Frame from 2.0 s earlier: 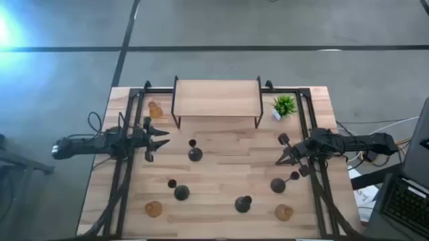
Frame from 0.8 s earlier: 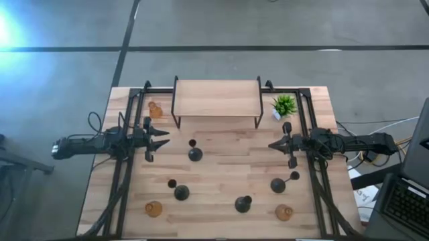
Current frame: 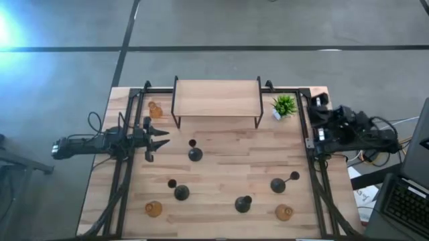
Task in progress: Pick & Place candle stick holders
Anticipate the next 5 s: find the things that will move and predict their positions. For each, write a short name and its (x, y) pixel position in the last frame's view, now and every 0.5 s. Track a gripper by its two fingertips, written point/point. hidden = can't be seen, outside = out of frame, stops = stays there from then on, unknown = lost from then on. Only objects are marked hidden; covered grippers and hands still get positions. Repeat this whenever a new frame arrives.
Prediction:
black metal candlestick holder: (195, 151) (195, 151) (195, 151) (195, 151) (195, 151) (195, 151) (195, 151) (196, 150) (210, 123) (226, 96) (235, 82)
robot's left gripper: (170, 134)/(170, 140) (169, 130)/(170, 136) (168, 127)/(169, 132) stops
robot's right gripper: (302, 107)/(302, 107) (272, 110)/(272, 110) (239, 125)/(239, 125) (219, 140)/(219, 140) (209, 145)/(209, 145) (197, 149)/(197, 148) (192, 151)/(193, 146) (192, 148)/(192, 147) (209, 119)/(209, 119) (226, 90)/(226, 90) (235, 76)/(235, 76)

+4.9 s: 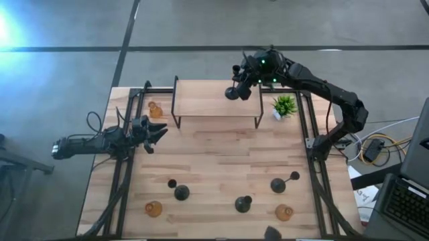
black metal candlestick holder: (233, 84) (242, 76) (245, 76) (250, 76) (251, 76) stops
robot's right gripper: (234, 79)/(234, 79) (242, 70)/(242, 70) (244, 71)/(244, 71) (250, 71)/(250, 71) (249, 72)/(249, 72) (252, 74)/(252, 74) (251, 73)/(251, 73) (252, 78)/(253, 77) (251, 80)/(255, 75) (258, 85)/(264, 78) (275, 93)/(279, 87)

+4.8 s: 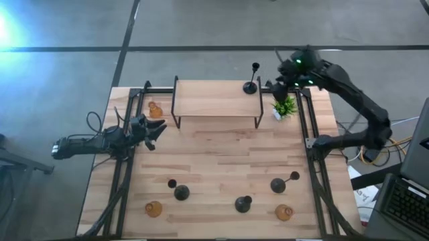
tall black metal candlestick holder: (284, 182) (284, 182) (284, 182) (284, 182) (284, 182) (284, 182) (284, 182) (284, 182) (284, 182) (277, 172) (265, 155)
robot's right gripper: (269, 88)/(275, 82) (278, 107)/(280, 100) (290, 138)/(292, 135) (296, 146)/(297, 146) (306, 149)/(306, 149) (305, 165)/(305, 165) (298, 176)/(297, 176) (294, 181)/(290, 174) (292, 185)/(287, 178) (286, 185)/(285, 182) (282, 177)/(282, 176)

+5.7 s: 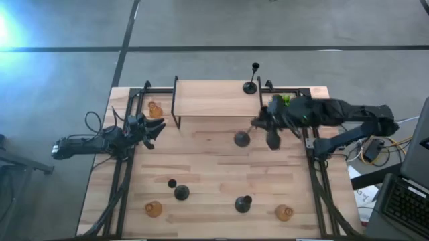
tall black metal candlestick holder: (248, 132) (243, 109) (239, 94) stops
robot's right gripper: (251, 123)/(251, 123) (238, 101)/(238, 101) (239, 87)/(239, 87) (236, 89)/(236, 89) (235, 90)/(235, 90) (235, 91)/(236, 88) (235, 94)/(238, 86) (246, 96)/(251, 87) (268, 109)/(271, 103) (287, 157)/(289, 152) (296, 185)/(299, 181)

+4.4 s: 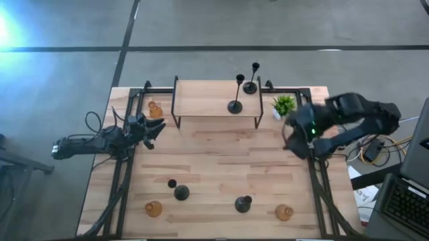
amber glass candlestick holder: (284, 213) (284, 213) (284, 213) (284, 213) (284, 209) (282, 200) (270, 175) (250, 150) (232, 141) (224, 140) (221, 139)
robot's left gripper: (165, 121)/(167, 125) (165, 121)/(166, 125) (165, 121)/(166, 124) (165, 121)/(166, 124) (165, 121)/(166, 124) (165, 121)/(166, 124) (164, 119)/(165, 123) (170, 123)/(171, 128) (190, 123)/(191, 130) (212, 133)/(212, 141) (222, 134)/(221, 141)
robot's right gripper: (284, 149)/(286, 145) (297, 181)/(299, 177) (293, 201)/(296, 196) (293, 208)/(296, 204) (289, 210)/(292, 207) (286, 206)/(287, 205) (277, 174)/(277, 174) (257, 146)/(257, 145) (236, 139)/(237, 138) (227, 136)/(227, 135) (227, 135)/(227, 134)

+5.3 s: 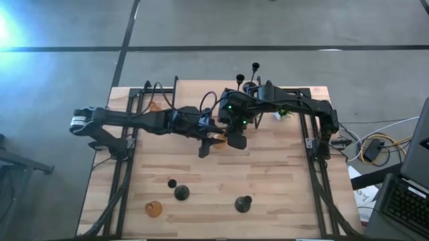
amber glass candlestick holder: (221, 139) (220, 137) (220, 137) (220, 137) (216, 123) (211, 110) (207, 96) (213, 85) (219, 82) (223, 82) (226, 85)
robot's left gripper: (225, 133)/(225, 141) (227, 131)/(227, 144) (229, 133)/(228, 143) (228, 134)/(228, 141) (226, 133)/(226, 139) (219, 121)/(219, 128) (212, 85)/(214, 91) (217, 75)/(220, 79) (223, 72)/(226, 77) (224, 70)/(226, 74) (229, 75)/(231, 79)
robot's right gripper: (226, 135)/(226, 134) (226, 135)/(226, 134) (224, 135)/(224, 134) (224, 135)/(224, 135) (225, 135)/(226, 128) (237, 130)/(238, 121) (262, 117)/(266, 110) (270, 112)/(275, 108) (271, 116)/(275, 112) stops

